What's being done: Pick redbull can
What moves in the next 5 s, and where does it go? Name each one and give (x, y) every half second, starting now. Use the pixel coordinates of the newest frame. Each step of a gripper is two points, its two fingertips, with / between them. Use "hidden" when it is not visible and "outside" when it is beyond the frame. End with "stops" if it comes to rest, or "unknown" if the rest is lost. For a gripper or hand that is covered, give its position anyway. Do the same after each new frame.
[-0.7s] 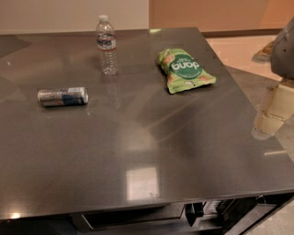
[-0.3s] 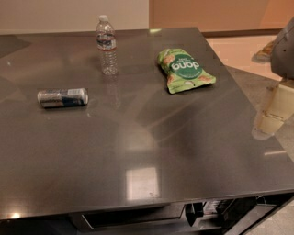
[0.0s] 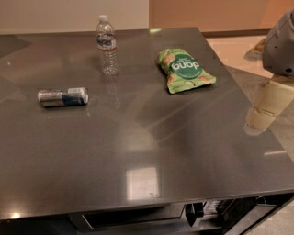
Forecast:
robot gripper: (252, 131)/(247, 56) (223, 120)/(222, 54) (192, 111)/(194, 51) (162, 104)/(166, 49) (136, 99)/(141, 48) (116, 100)/(120, 51) (101, 103)/(102, 56) (89, 107)/(87, 61) (81, 109)/(77, 64) (78, 111)/(73, 69) (74, 112)/(70, 73)

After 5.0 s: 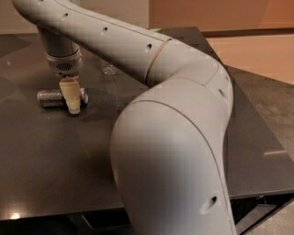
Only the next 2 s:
silver and blue Red Bull can: (63, 98) (65, 95) (67, 92) (69, 85) (72, 70)
robot gripper: (74, 112)/(70, 73) (78, 106)/(74, 77) (81, 100)/(78, 81) (86, 92)/(83, 79) (93, 78)/(90, 66)

